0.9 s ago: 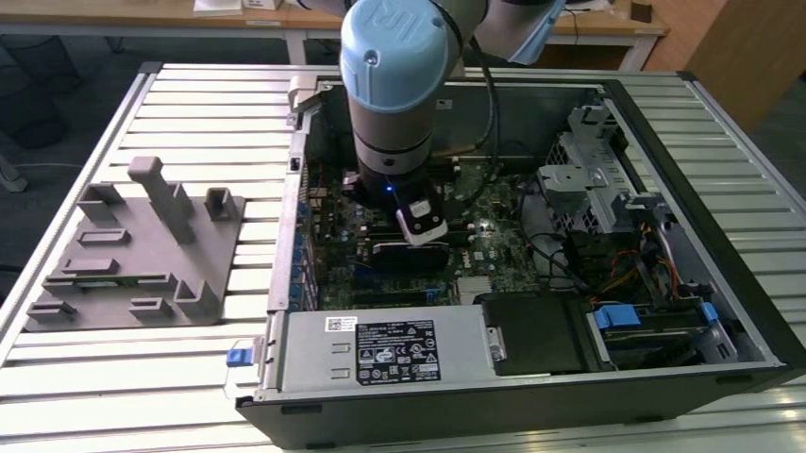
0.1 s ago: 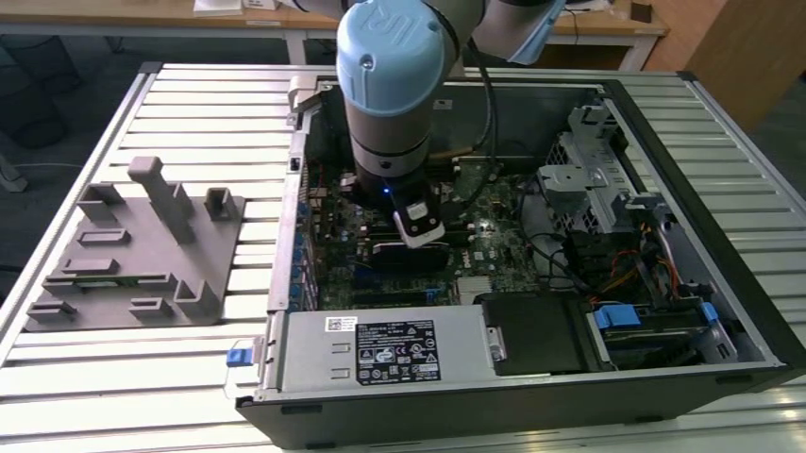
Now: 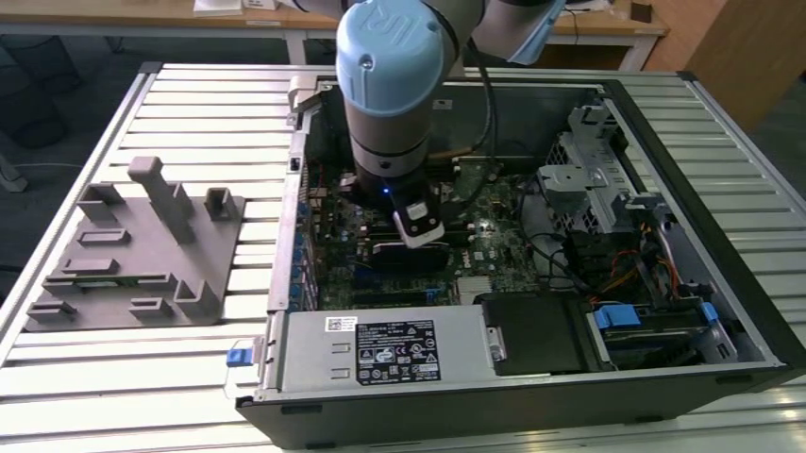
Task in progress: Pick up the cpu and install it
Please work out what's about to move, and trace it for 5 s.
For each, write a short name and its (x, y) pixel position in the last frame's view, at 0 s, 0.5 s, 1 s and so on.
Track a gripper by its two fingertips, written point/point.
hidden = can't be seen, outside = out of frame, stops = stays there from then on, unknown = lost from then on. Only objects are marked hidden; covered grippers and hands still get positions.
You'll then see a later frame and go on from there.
gripper: (391, 222)/(391, 222) (388, 222)/(388, 222) (388, 222)/(387, 222) (388, 218)/(387, 218) (388, 209)/(388, 209) (389, 204)/(388, 204) (391, 209)/(390, 209) (397, 208)/(396, 208) (404, 205)/(404, 205) (410, 202)/(409, 202) (414, 199)/(414, 199)

